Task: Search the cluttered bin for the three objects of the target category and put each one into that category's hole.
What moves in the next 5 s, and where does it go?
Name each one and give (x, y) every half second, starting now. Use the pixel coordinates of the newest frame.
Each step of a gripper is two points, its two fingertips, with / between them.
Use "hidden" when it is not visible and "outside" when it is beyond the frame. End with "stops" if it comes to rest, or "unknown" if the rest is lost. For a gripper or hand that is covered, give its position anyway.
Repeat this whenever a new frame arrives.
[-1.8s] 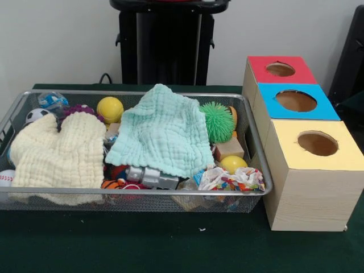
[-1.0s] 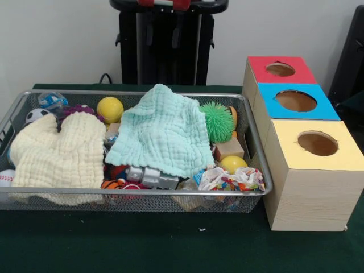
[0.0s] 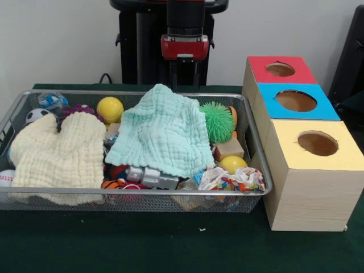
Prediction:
mint green cloth: (163, 134) (163, 134) (163, 134) (163, 134) (163, 134) (163, 134) (163, 135) (163, 135) (163, 136) (163, 138) (164, 141)
gripper: (191, 86)/(175, 86) (188, 91)/(172, 92) (185, 91)/(169, 93) (184, 90)/(168, 91) (182, 91)/(166, 92) (181, 91)/(164, 93) (176, 88)/(159, 90) (170, 97)/(152, 99) (170, 110)/(151, 112) (179, 124)/(161, 126) (178, 131)/(160, 133)

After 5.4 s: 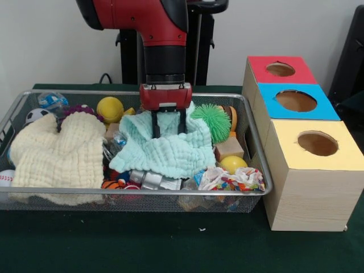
mint green cloth: (164, 143) (164, 143) (162, 136) (161, 133) (161, 133) (161, 134) (161, 135) (161, 137) (160, 140) (159, 142) (158, 143)
gripper: (177, 139)/(158, 141) (165, 140)/(165, 140) (155, 120)/(155, 120) (159, 100)/(139, 101) (159, 98)/(138, 99) (168, 107)/(148, 108) (179, 123)/(160, 125) (175, 126)/(156, 128) (167, 133)/(148, 134) (164, 150)/(145, 151) (155, 154)/(154, 154)

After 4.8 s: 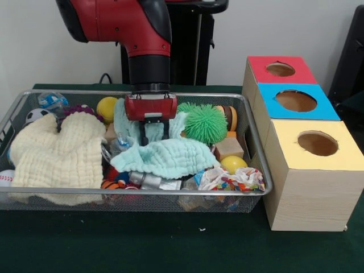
mint green cloth: (159, 143) (158, 143) (162, 137) (180, 119) (194, 102) (202, 91) (204, 82) (168, 67) (127, 73) (97, 75) (85, 72)
gripper: (161, 152)/(147, 153) (153, 149)/(153, 149) (161, 111)/(161, 111) (186, 82)/(186, 82) (205, 61)/(205, 61) (209, 50)/(209, 50) (213, 41)/(213, 41) (174, 31)/(174, 31) (124, 34)/(124, 34) (93, 38)/(93, 38) (79, 42)/(79, 42)

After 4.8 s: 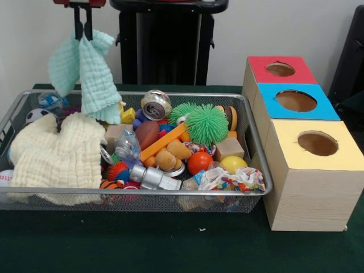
mint green cloth: (86, 76) (82, 65) (92, 38) (100, 69) (104, 88) stops
gripper: (82, 40)/(82, 40) (76, 32)/(76, 32) outside outside (111, 14)/(89, 14) (136, 26)/(112, 27) (173, 47)/(152, 49) (186, 63)/(168, 66) (181, 68)/(163, 71) (179, 69)/(161, 72) (187, 73)/(169, 77)

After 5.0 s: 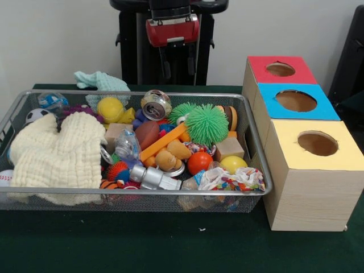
gripper: (188, 74)/(170, 77) (189, 84)/(170, 87) (179, 87)/(160, 90) (167, 87)/(147, 89) (164, 78)/(143, 80) (170, 83)/(148, 85) (176, 88)/(153, 89) (174, 93)/(150, 94) (182, 116)/(158, 118) (188, 132)/(165, 134) (184, 134)/(162, 136)

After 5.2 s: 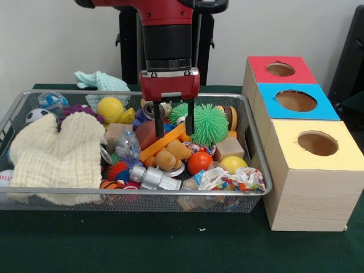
gripper: (184, 135)/(162, 137) (180, 138)/(158, 140) (177, 143)/(155, 144) (178, 145)/(157, 147) (180, 147)/(159, 149) (182, 151)/(161, 153) (182, 152)/(161, 154) (181, 152)/(161, 154) (182, 153)/(162, 154) (171, 154)/(171, 154) (171, 152)/(171, 152)

